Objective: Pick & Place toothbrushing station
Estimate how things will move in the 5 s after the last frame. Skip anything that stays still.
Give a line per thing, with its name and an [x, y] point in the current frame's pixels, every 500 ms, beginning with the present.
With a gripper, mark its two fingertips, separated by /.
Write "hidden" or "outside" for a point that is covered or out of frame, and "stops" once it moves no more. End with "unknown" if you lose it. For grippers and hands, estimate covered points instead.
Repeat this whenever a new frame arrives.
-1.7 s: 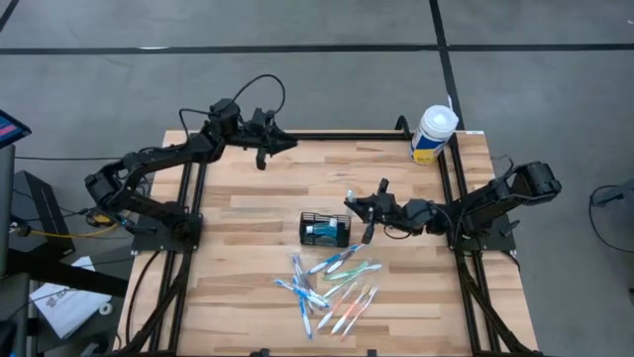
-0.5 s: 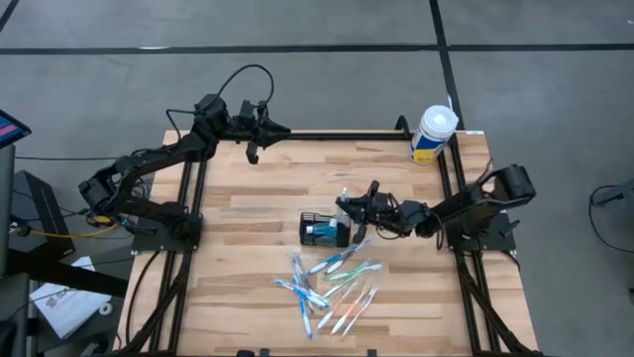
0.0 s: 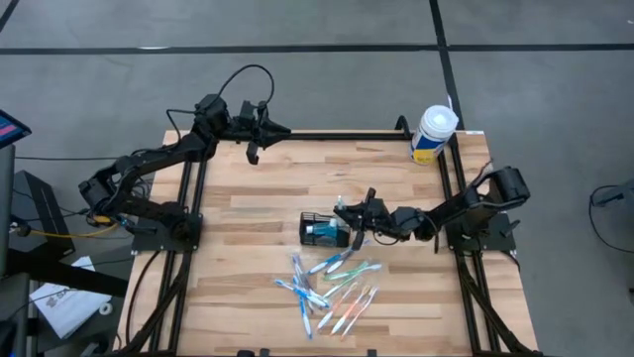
pale green toothbrush: [340, 207] [337, 209] [334, 211] [334, 211] [338, 215] [342, 223] stops
robot's left gripper: [291, 132]/[290, 135] [291, 133]/[290, 136] [291, 134]/[290, 137] [291, 134]/[290, 137] [291, 136]/[290, 139] [291, 136]/[290, 139] [290, 138]/[289, 141] [297, 180]/[295, 182] [318, 208]/[317, 211] [321, 198]/[321, 201] [314, 216]/[314, 219]
robot's right gripper: [334, 209]/[334, 208] [332, 212]/[332, 212] [330, 211]/[330, 211] [329, 212]/[329, 211] [328, 215]/[331, 206] [329, 216]/[332, 206] [346, 192]/[349, 180] [356, 200]/[359, 188] [378, 266]/[384, 255] [365, 286]/[372, 286] [358, 247]/[362, 249]

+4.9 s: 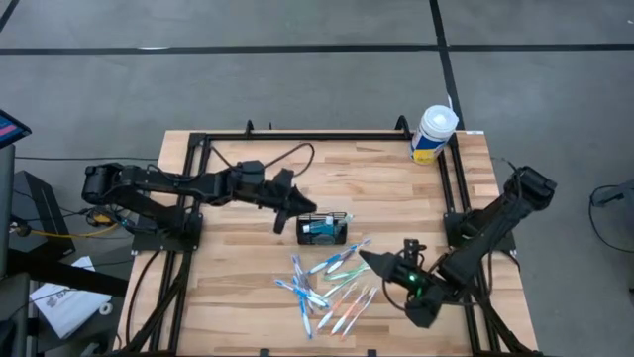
translucent lavender toothbrush: [304, 279] [304, 279] [304, 279] [304, 279] [304, 279] [304, 279] [306, 279] [307, 279] [312, 275] [318, 257] [312, 231]
robot's left gripper: [316, 209]/[316, 212] [311, 216]/[310, 218] [309, 212]/[309, 214] [294, 251]/[295, 253] [288, 250]/[290, 249] [285, 257]/[290, 255] [292, 265]/[298, 261] [296, 254]/[300, 251] [305, 250]/[305, 250] [320, 238]/[320, 238] [302, 206]/[302, 206]
robot's right gripper: [360, 252]/[364, 254] [348, 236]/[352, 238] [345, 245]/[352, 244] [357, 251]/[364, 247] [359, 252]/[366, 247] [358, 248]/[364, 244] [356, 249]/[362, 244] [357, 246]/[363, 240] [355, 243]/[361, 235] [354, 242]/[360, 235] [347, 241]/[352, 234]

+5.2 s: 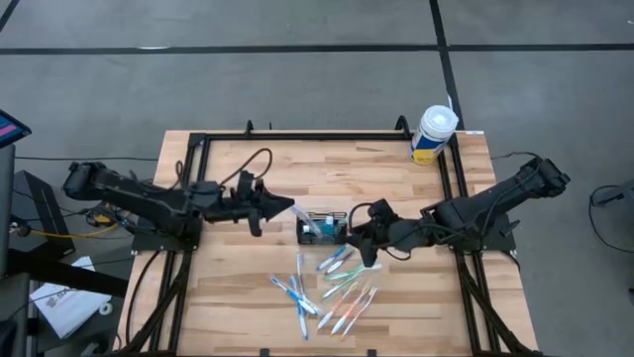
translucent lavender toothbrush: [307, 221] [296, 205] [292, 208] [294, 196] [291, 203] [295, 212] [298, 215] stops
robot's left gripper: [294, 199]/[294, 199] [286, 185]/[286, 185] [288, 193]/[288, 193] [285, 181]/[285, 181] [285, 188]/[285, 188] [290, 196]/[290, 196] [298, 198]/[298, 198] [298, 200]/[298, 201] [300, 185]/[302, 194] [253, 129]/[247, 137] [279, 223]/[275, 226]
robot's right gripper: [343, 238]/[348, 231] [336, 229]/[341, 223] [335, 229]/[340, 224] [335, 229]/[340, 223] [335, 228]/[340, 222] [335, 229]/[339, 223] [334, 231]/[338, 224] [335, 232]/[338, 225] [334, 232]/[337, 225] stops

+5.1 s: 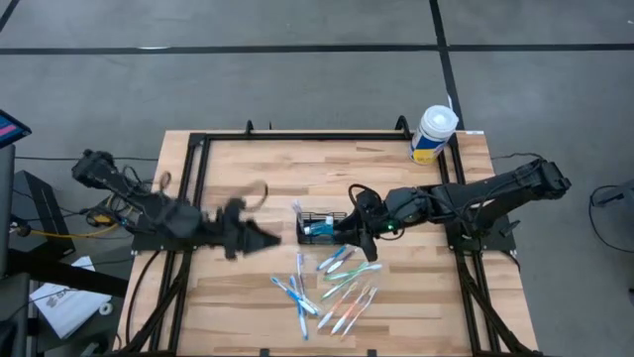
translucent gray toothbrush: [302, 283] [302, 283] [302, 283] [302, 283] [302, 283] [304, 286] [307, 291] [317, 288] [320, 265] [313, 221] [307, 202]
robot's left gripper: [281, 240]/[280, 244] [285, 265]/[293, 265] [288, 257]/[297, 257] [289, 255]/[298, 254] [289, 269]/[298, 269] [300, 279]/[309, 278] [302, 290]/[311, 289] [312, 287]/[313, 287] [323, 262]/[323, 262] [308, 210]/[308, 210] [303, 201]/[303, 201]
robot's right gripper: [332, 238]/[333, 229] [335, 249]/[334, 239] [337, 253]/[335, 242] [338, 254]/[335, 244] [338, 254]/[335, 244] [337, 253]/[334, 243] [337, 255]/[335, 244] [337, 255]/[335, 244] [337, 255]/[335, 244] [336, 251]/[334, 241] [335, 248]/[334, 239]

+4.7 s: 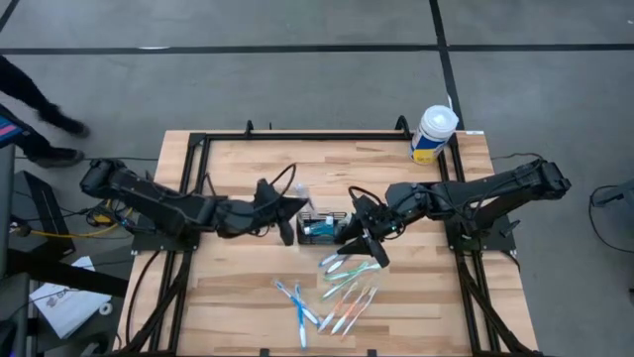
translucent gray toothbrush: [308, 201] [307, 203] [306, 204] [307, 210] [310, 219] stops
robot's left gripper: [307, 200]/[307, 200] [300, 205]/[300, 205] [297, 207]/[297, 207] [306, 217]/[306, 217] [312, 222]/[312, 222] [309, 211]/[312, 216] [299, 188]/[305, 196] [304, 233]/[305, 238] [306, 218]/[303, 223] [295, 194]/[291, 198] [291, 179]/[286, 183]
robot's right gripper: [337, 252]/[334, 243] [334, 243]/[333, 235] [334, 244]/[333, 236] [335, 245]/[334, 237] [335, 246]/[334, 238] [336, 248]/[334, 239] [336, 246]/[334, 237] [329, 228]/[325, 219] [324, 176]/[322, 167] [323, 157]/[324, 148] [333, 219]/[336, 214]

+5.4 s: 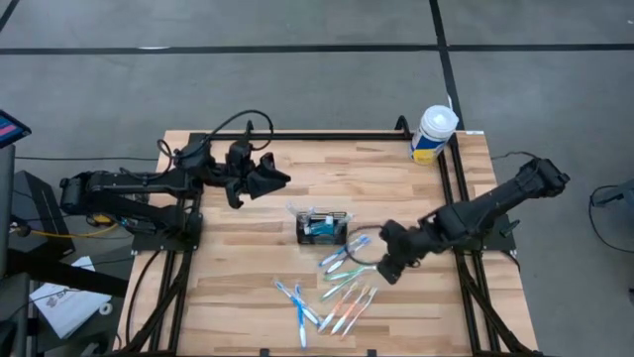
robot's left gripper: [291, 178]/[286, 183] [291, 171]/[287, 175] [294, 168]/[291, 172] [294, 169]/[291, 172] [291, 177]/[287, 181] [291, 177]/[287, 180] [291, 176]/[287, 180] [293, 167]/[290, 170] stops
robot's right gripper: [381, 268]/[388, 260] [387, 269]/[394, 261] [376, 269]/[384, 266] [356, 261]/[364, 265] [326, 248]/[334, 252] [325, 255]/[332, 258] [344, 271]/[354, 268] [383, 282]/[385, 270] [390, 279]/[390, 269] [381, 277]/[380, 267] [373, 271]/[372, 262]

